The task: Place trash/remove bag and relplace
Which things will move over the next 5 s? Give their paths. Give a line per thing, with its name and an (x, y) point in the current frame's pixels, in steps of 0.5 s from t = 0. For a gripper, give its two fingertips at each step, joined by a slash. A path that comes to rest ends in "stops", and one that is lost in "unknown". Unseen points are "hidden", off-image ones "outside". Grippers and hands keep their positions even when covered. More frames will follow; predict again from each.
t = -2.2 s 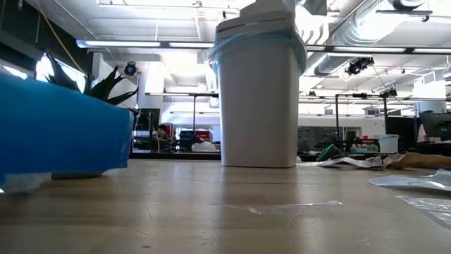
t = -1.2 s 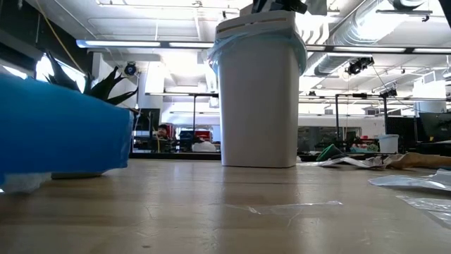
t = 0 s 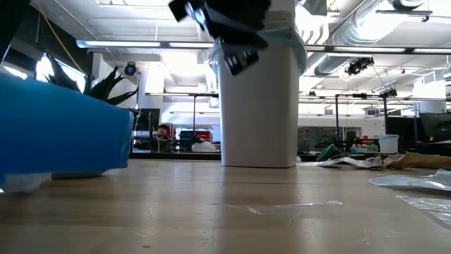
silver foil wrapper: (417, 181) (417, 181) (417, 181) (413, 181) (390, 180) (368, 180) (349, 180) (320, 144) (276, 53) hidden hidden
robot's left gripper: (262, 42)/(259, 28) (328, 58)/(326, 41) (342, 76)/(341, 56) (348, 85)/(350, 67) (351, 110)/(355, 91) (340, 137)/(344, 123) (328, 190)/(335, 180) (317, 177)/(323, 165) (244, 64)/(242, 52) outside outside
robot's right gripper: outside outside (385, 88)/(414, 104) (438, 162)/outside (424, 190)/outside (359, 177)/(382, 192) (324, 177)/(339, 186) (327, 176)/(327, 176) (291, 61)/(291, 61) outside outside

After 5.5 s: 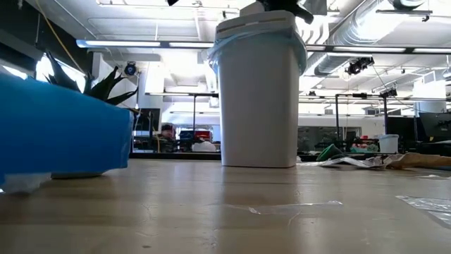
clear plastic strip: (280, 207) (280, 207) (280, 207) (280, 207) (280, 207) (292, 209) (307, 210) (282, 157) hidden hidden hidden
robot's left gripper: outside (198, 2)/outside (217, 21)/(213, 8) (228, 113)/(220, 104) (277, 138)/(264, 131) (324, 193)/(323, 197) outside (284, 202)/(284, 202) (268, 23)/(268, 23) outside outside
robot's right gripper: (263, 36)/(264, 37) (254, 24)/(265, 30) outside outside outside outside outside outside outside outside outside

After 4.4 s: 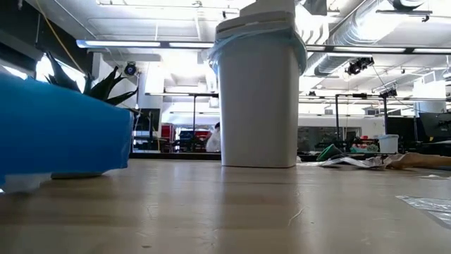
clear plastic bag: (434, 209) (434, 209) (434, 209) (434, 209) (434, 209) (436, 212) (425, 159) hidden hidden hidden hidden
robot's left gripper: outside outside (263, 29)/(265, 26) (258, 3)/outside outside outside outside outside outside outside (189, 2)/outside
robot's right gripper: outside outside outside outside outside outside outside (340, 31)/(340, 31) outside (261, 9)/(262, 11) (257, 7)/(267, 15)

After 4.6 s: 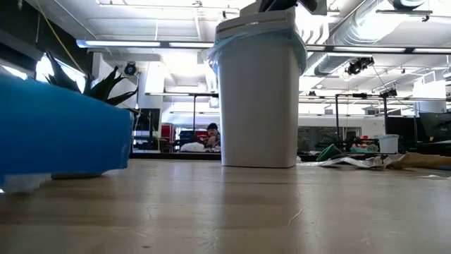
white trash bin with blue liner: (258, 86) (258, 86) (258, 86) (258, 86) (258, 86) (258, 86) (255, 86) (251, 86) (249, 85) (249, 85) (243, 84)
robot's left gripper: outside (192, 8)/outside (220, 19)/(224, 9) (212, 38)/(218, 31) (198, 63)/(202, 60) (212, 73)/(212, 73) (219, 67)/(219, 67) (199, 58)/(199, 58) (174, 54)/(174, 54) (173, 52)/(173, 52) (168, 35)/(168, 35)
robot's right gripper: (260, 14)/(264, 17) outside/(268, 9) outside (328, 1)/(341, 8) (342, 82)/(352, 84) (339, 101)/(339, 101) (309, 101)/(309, 101) (302, 103)/(302, 103) (313, 114)/(313, 114) (324, 119)/(324, 119) (313, 125)/(313, 125)

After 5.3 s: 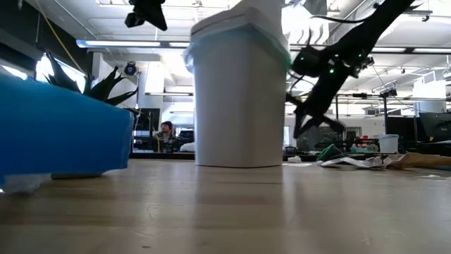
white trash bin with blue liner: (238, 83) (206, 76) (188, 70) (178, 68) stops
robot's left gripper: (164, 30)/(164, 30) (163, 31)/(163, 31) (163, 31)/(163, 31) (155, 36)/(155, 36) (143, 36)/(143, 36) (139, 45)/(139, 45) (142, 42)/(142, 42) (145, 41)/(145, 41) (143, 36)/(143, 36) stops
robot's right gripper: (295, 137)/(295, 137) (251, 131)/(251, 131) (214, 126)/(214, 126) (230, 124)/(230, 124) (281, 124)/(281, 124) (282, 131)/(282, 131) (267, 144)/(267, 144) (281, 149)/(281, 149) (280, 127)/(280, 127) (281, 111)/(282, 112) (276, 128)/(290, 135)

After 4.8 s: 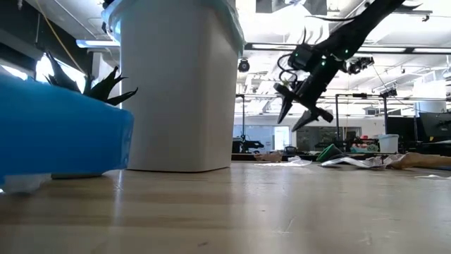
small brown paper scrap: (268, 157) (268, 158) (267, 158) (269, 143) (280, 67) hidden hidden hidden hidden hidden hidden
robot's left gripper: (142, 36)/(142, 36) (141, 37)/(141, 37) (138, 37)/(138, 37) (139, 37)/(139, 37) (138, 37)/(138, 37) (136, 34)/(136, 34) (144, 30)/(144, 30) (149, 27)/(149, 27) (141, 26)/(141, 26) outside outside
robot's right gripper: (278, 122)/(290, 129) (270, 137)/(282, 144) (269, 151)/(280, 157) (268, 158)/(269, 158) (287, 94)/(287, 94) outside outside outside outside outside (336, 5)/(344, 13)

